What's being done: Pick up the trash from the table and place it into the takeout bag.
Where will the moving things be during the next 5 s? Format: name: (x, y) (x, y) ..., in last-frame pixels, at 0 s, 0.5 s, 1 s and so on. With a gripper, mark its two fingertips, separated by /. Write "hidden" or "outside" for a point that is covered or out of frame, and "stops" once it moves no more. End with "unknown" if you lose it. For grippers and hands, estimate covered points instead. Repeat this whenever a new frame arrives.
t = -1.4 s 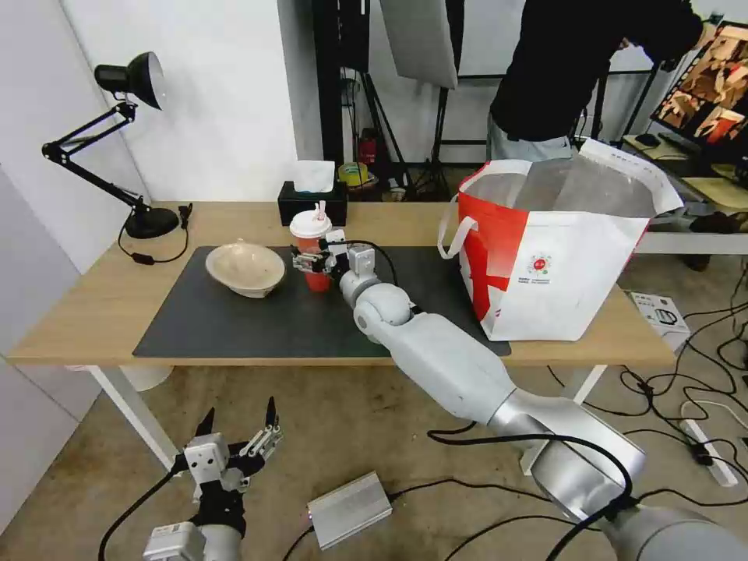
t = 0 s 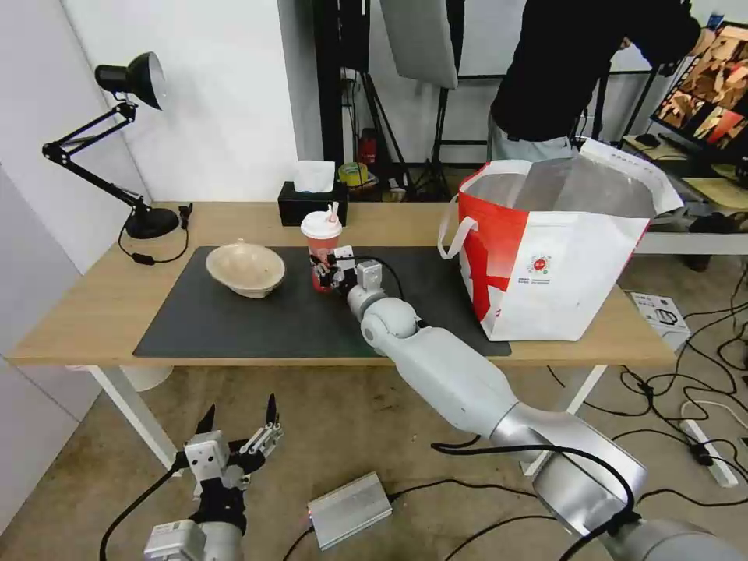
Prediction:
red cup with white lid and straw: (324, 249) (331, 236) (338, 223) (345, 210) (371, 190) (403, 171) (446, 141) (496, 119) (533, 105) (550, 113) (562, 130)
robot's left gripper: (212, 411)/(273, 398) (216, 410)/(278, 397) (219, 411)/(280, 398) (221, 410)/(282, 397) (221, 405)/(282, 392) (220, 402)/(282, 389) (226, 401)/(287, 389) stops
robot's right gripper: (324, 255)/(313, 257) (326, 248)/(324, 249) (332, 236)/(330, 236) (340, 214)/(338, 214) (361, 194)/(359, 195) (395, 181)/(392, 182) (435, 151)/(433, 152) (475, 135)/(473, 135) (513, 121)/(511, 121) (535, 119)/(533, 120) (546, 145)/(545, 145)

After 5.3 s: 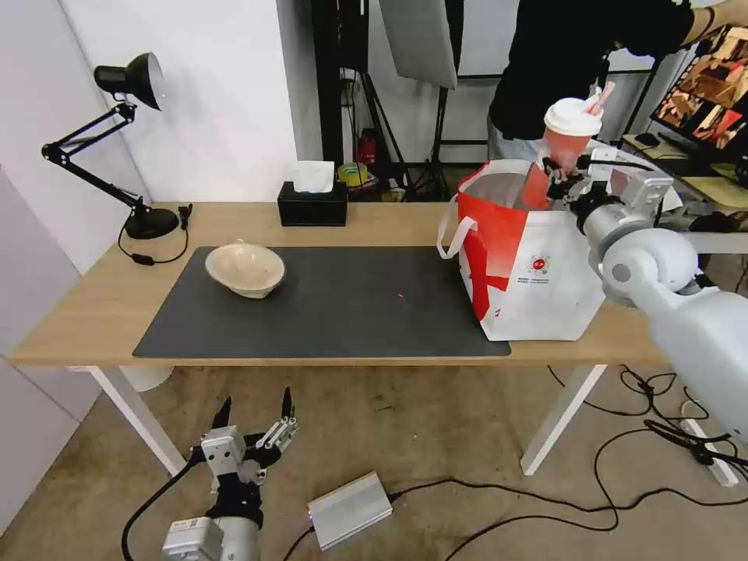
red cup with white lid and straw: (563, 148) (556, 166) (549, 183) (541, 200) hidden hidden hidden hidden hidden hidden hidden
robot's left gripper: (228, 403)/(289, 391) (233, 404)/(293, 392) (233, 404)/(294, 393) (236, 404)/(297, 393) stops
robot's right gripper: (548, 160)/(546, 159) (547, 177)/(545, 177) (548, 177)/(539, 177) (564, 176)/(525, 177) (581, 187)/(528, 194) (588, 191)/(533, 204) (587, 174)/(532, 183) (609, 144)/(550, 143) (622, 141)/(562, 136) (614, 174)/(551, 171) (589, 238)/(524, 240)

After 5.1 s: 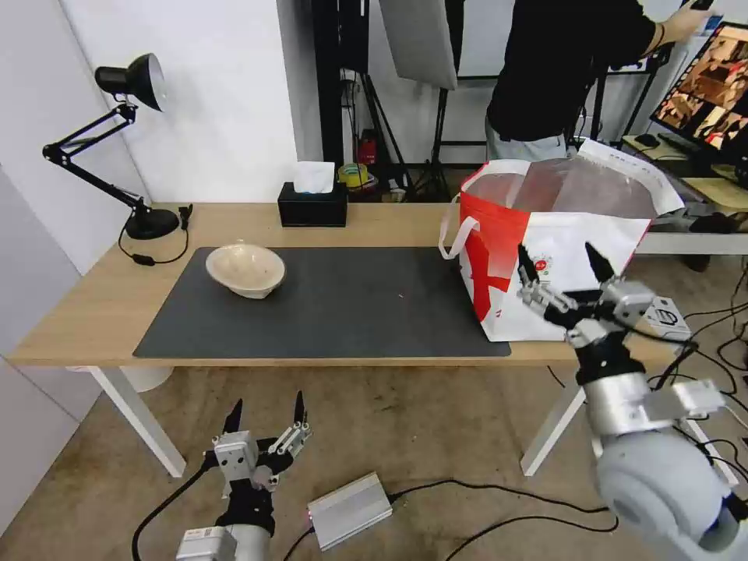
robot's left gripper: (239, 405)/(301, 395) (240, 404)/(302, 394) (244, 404)/(305, 394) (244, 404)/(305, 394) (241, 402)/(302, 392) (231, 393)/(292, 381) (217, 386)/(279, 371) (209, 375)/(261, 349) (214, 367)/(246, 330) (221, 342)/(237, 300) (216, 327)/(228, 283)
robot's right gripper: (586, 247)/(521, 250) (561, 310)/(498, 314) (554, 348)/(492, 351) (561, 360)/(498, 361) stops

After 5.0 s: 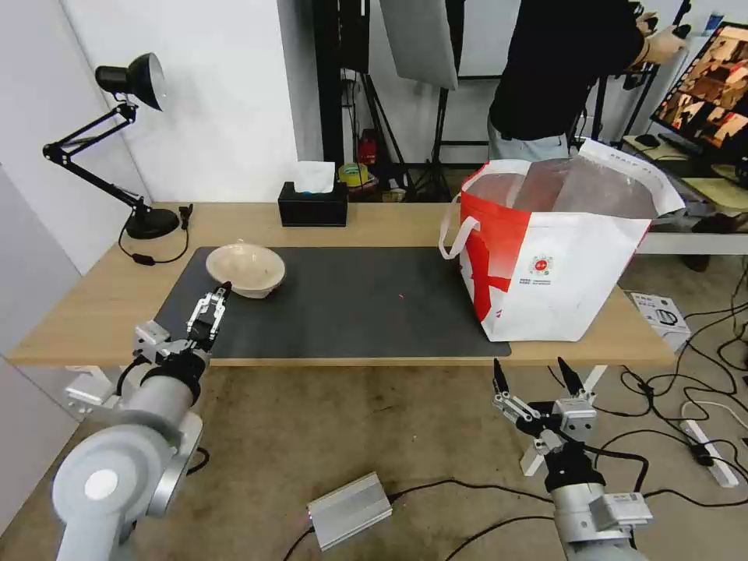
beige oval takeout bowl: (245, 269) (245, 269) (245, 269) (245, 269) (245, 269) (245, 269) (245, 269) (245, 269) (247, 268) (253, 262) (259, 257)
robot's left gripper: (216, 327)/(228, 283) (216, 320)/(228, 276) (214, 315)/(226, 272) (217, 310)/(231, 268) (225, 298)/(239, 258) (231, 300)/(245, 259) (237, 298)/(252, 259) (243, 298)/(259, 260) (249, 299)/(265, 263) (263, 286)/(271, 270) (262, 281)/(263, 281)

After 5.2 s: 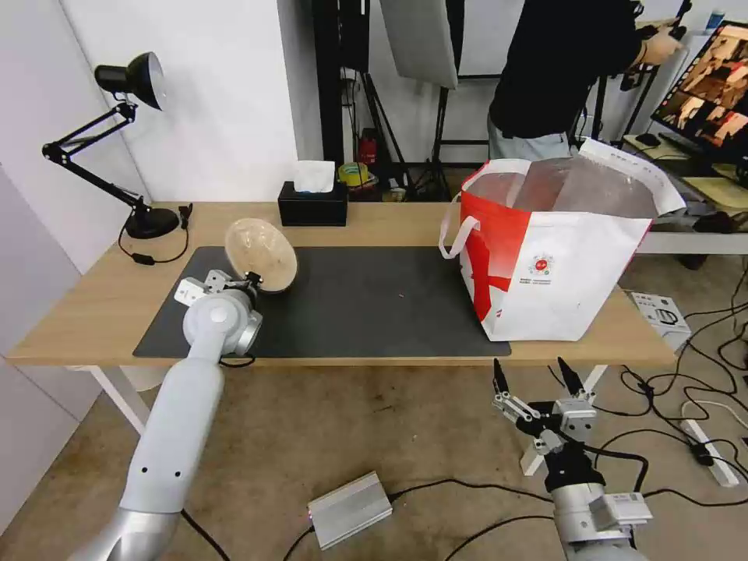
beige oval takeout bowl: (261, 255) (249, 240) (252, 200) (292, 163) (339, 137) (397, 125) (445, 124) (482, 134) (502, 142) (512, 148) (513, 156)
robot's left gripper: (256, 280)/(256, 280) (245, 264)/(245, 264) (249, 230)/(249, 230) (272, 202)/(272, 202) (333, 177)/(333, 177) (389, 160)/(389, 160) (427, 160)/(427, 160) (463, 172)/(463, 172) (476, 170)/(476, 170) (485, 181)/(485, 181) (481, 183)/(481, 183)

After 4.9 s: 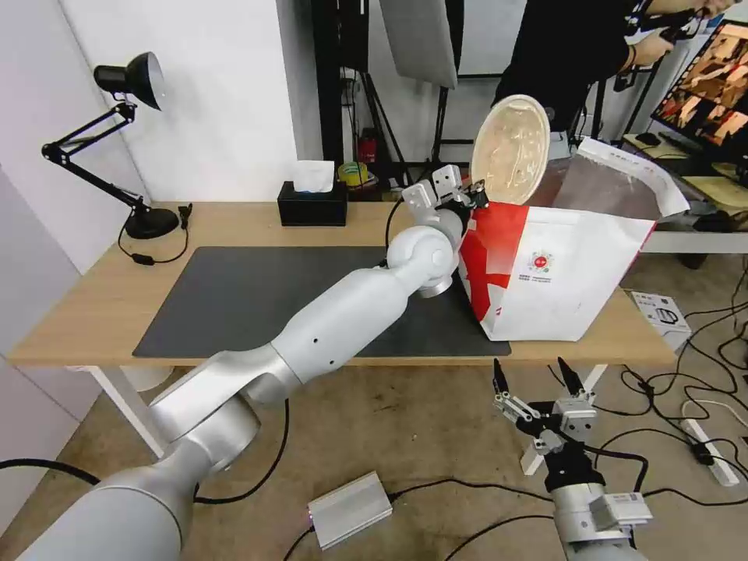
robot's left gripper: (482, 182)/(482, 182) (489, 189)/(489, 189) (489, 188)/(502, 187) (476, 187)/(514, 184) (436, 165)/(487, 158) (375, 180)/(422, 171) (308, 202)/(355, 196) (262, 231)/(312, 226) (211, 294)/(267, 289) (181, 336)/(247, 331) (192, 384)/(258, 375)

